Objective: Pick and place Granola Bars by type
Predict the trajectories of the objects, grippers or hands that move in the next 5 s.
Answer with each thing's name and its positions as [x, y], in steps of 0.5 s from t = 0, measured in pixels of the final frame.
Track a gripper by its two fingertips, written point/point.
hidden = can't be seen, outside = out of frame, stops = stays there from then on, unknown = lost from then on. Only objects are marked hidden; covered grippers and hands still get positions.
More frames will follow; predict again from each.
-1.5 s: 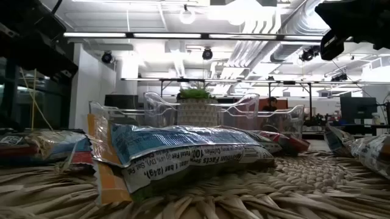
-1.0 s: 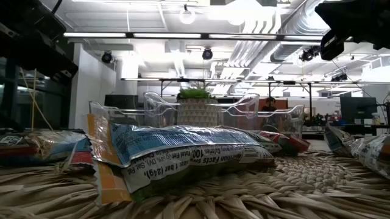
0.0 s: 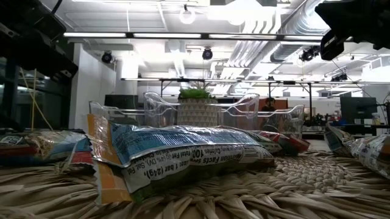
robot's right gripper: [316, 6]/[316, 6] [316, 6]/[316, 6] [316, 6]/[316, 6] [317, 4]/[317, 4] outside outside outside outside outside outside outside

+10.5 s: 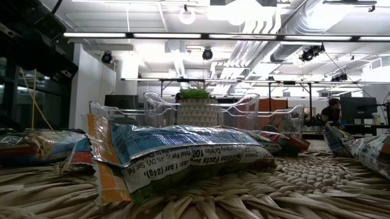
blue granola bar: hidden [370, 21] [318, 14] [265, 8] [238, 16] [249, 46] [260, 76] [271, 100] [278, 114] [277, 119] hidden
robot's right gripper: outside outside [262, 12]/[266, 13] [218, 12]/[221, 13] [236, 15]/[238, 16] [248, 34]/[249, 34] [267, 71]/[267, 70] [280, 105]/[278, 104] [284, 112]/[282, 111] [285, 112]/[281, 110] [283, 103]/[279, 100]

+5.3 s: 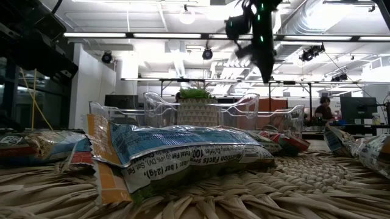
robot's right gripper: [267, 84]/[268, 83] [241, 26]/[244, 32] outside outside [359, 9]/[382, 14] [369, 69]/outside [374, 73]/outside [370, 80]/outside [342, 90]/[366, 86] [313, 110]/[348, 105] [314, 129]/[353, 122]

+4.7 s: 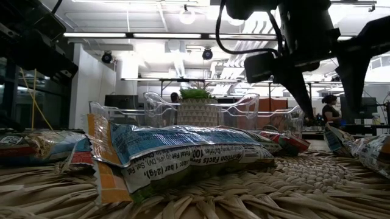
blue granola bar: [339, 141] [339, 141] [339, 141] [339, 141] [339, 141] [341, 141] [344, 140] [339, 133] [328, 122] [318, 100] [295, 50]
robot's right gripper: [314, 122]/[352, 115] [315, 132]/[354, 124] [314, 135]/[354, 128] [314, 135]/[355, 128] [318, 137]/[359, 129] [323, 155]/[366, 149] [335, 154]/[361, 150] [335, 154]/[347, 152] [319, 138]/[329, 137] [318, 112]/[324, 111] [318, 48]/[323, 47]

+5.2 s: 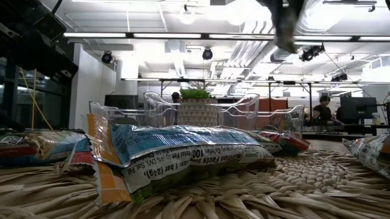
blue granola bar: [285, 30] [235, 29] [185, 27] [160, 41] [149, 58] [151, 71] [156, 83] [155, 91] [157, 93] hidden hidden
robot's right gripper: [282, 39]/[287, 39] [209, 37]/[213, 38] [171, 32]/[173, 34] [154, 30]/[156, 32] [143, 65]/[144, 66] [147, 74]/[148, 74] [156, 89]/[156, 88] [155, 98]/[156, 97] [157, 99]/[158, 99] [157, 99]/[159, 98] [142, 65]/[145, 65]

